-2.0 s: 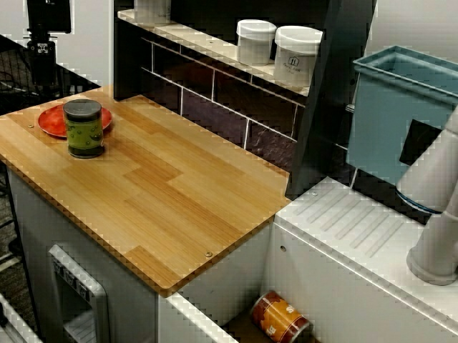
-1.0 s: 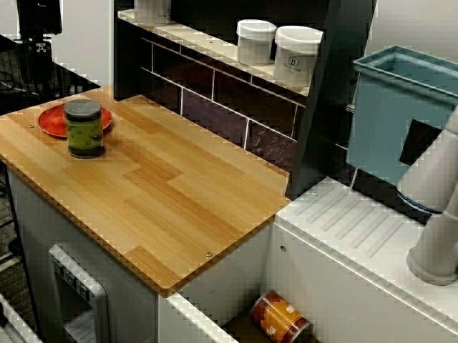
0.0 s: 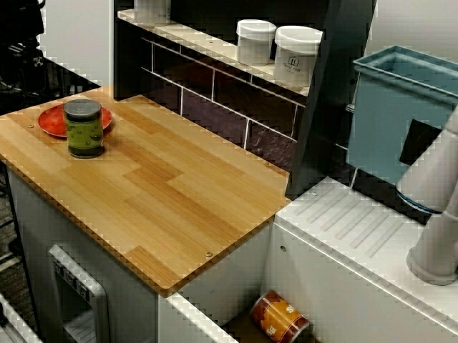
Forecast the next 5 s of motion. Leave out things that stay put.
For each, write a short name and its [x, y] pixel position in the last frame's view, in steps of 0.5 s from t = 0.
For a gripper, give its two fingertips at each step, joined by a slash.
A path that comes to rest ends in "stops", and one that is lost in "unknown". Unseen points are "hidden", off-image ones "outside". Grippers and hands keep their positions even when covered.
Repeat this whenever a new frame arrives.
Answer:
green can: [84, 129] [84, 129] [84, 129] [84, 129] [85, 130] [86, 132] [93, 141] [99, 144] [109, 148] stops
black robot gripper: [34, 94]/[10, 85] [59, 93]/[35, 84] [69, 100]/[46, 91] [60, 95]/[38, 85] [60, 103]/[39, 93] [61, 115]/[42, 105] [65, 125]/[44, 114] [69, 127]/[47, 118] [75, 137]/[52, 129] [72, 139]/[56, 130] [68, 141]/[59, 131]

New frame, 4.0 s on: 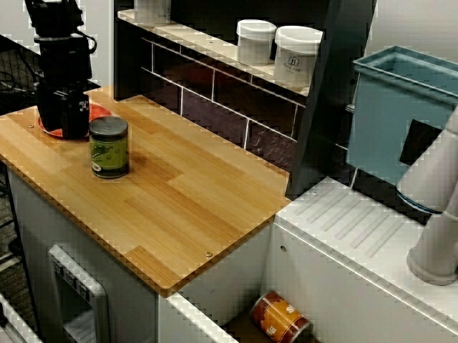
green can: [109, 148] [109, 148] [110, 148] [110, 148] [111, 148] [111, 148] [111, 148] [118, 152] [125, 157] [138, 167] [145, 171]
black robot gripper: [75, 137]/[52, 129] [72, 139]/[56, 130] [68, 141]/[59, 131] [65, 144]/[62, 131] [62, 146]/[66, 132] [65, 147]/[73, 132] [73, 147]/[82, 133] [84, 156]/[97, 141] [85, 169]/[103, 153] [82, 185]/[107, 169] [79, 188]/[107, 173]

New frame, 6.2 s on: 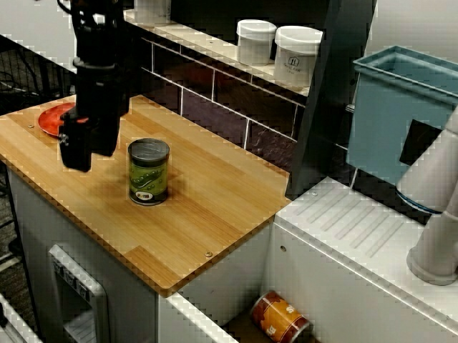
green can: [149, 171] [149, 171] [149, 171] [149, 171] [149, 171] [149, 171] [149, 171] [149, 171] [152, 172] [159, 172] [169, 174]
black robot gripper: [77, 169]/[103, 154] [80, 148]/[90, 134] [85, 151]/[83, 137] [88, 154]/[76, 139] [88, 162]/[74, 146] [90, 171]/[77, 154] [98, 185]/[86, 166] [115, 199]/[103, 178] [128, 199]/[115, 179] [135, 204]/[126, 183] [147, 203]/[139, 182]

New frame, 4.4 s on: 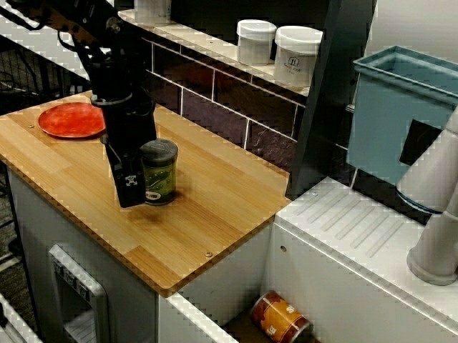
green can: [157, 172] [167, 174] [176, 175] [182, 176] [185, 177] [186, 177] [190, 177] [207, 171] [208, 163] [208, 160] [208, 159]
black robot gripper: [133, 204]/[124, 184] [144, 203]/[136, 182] [150, 202]/[143, 182] [149, 202]/[142, 182] [151, 206]/[140, 186] [164, 214]/[140, 195] [190, 212]/[158, 195] [208, 191]/[175, 175] [212, 172]/[179, 160] [207, 167]/[179, 158] [199, 162]/[171, 154]

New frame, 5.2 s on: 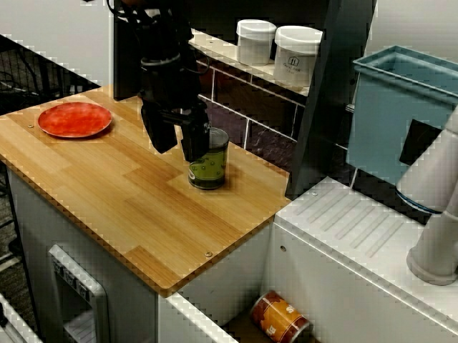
green can: [208, 159] [208, 159] [208, 159] [209, 158] [206, 158] [201, 158] [175, 154] [167, 155] [162, 155] stops
black robot gripper: [195, 159]/[165, 150] [199, 137]/[169, 132] [223, 122]/[193, 116] [233, 129]/[204, 123] [224, 135]/[194, 130] [214, 138]/[182, 133] [183, 137]/[152, 134] [168, 122]/[139, 122] [162, 114]/[136, 113] [170, 114]/[147, 110] [188, 119]/[168, 112]

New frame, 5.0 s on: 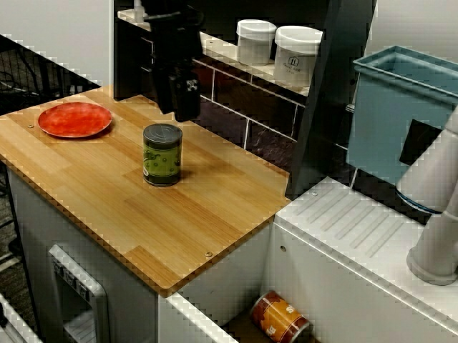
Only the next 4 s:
green can: [162, 155] [162, 155] [159, 154] [156, 154] [135, 148] [112, 142] [104, 140] stops
black robot gripper: [188, 119]/[168, 112] [210, 143]/[192, 132] [196, 152]/[189, 139] [181, 161]/[185, 147] [155, 154]/[163, 143] [129, 141]/[139, 133] [124, 119]/[132, 116] [111, 98]/[120, 94] [79, 88]/[70, 84]

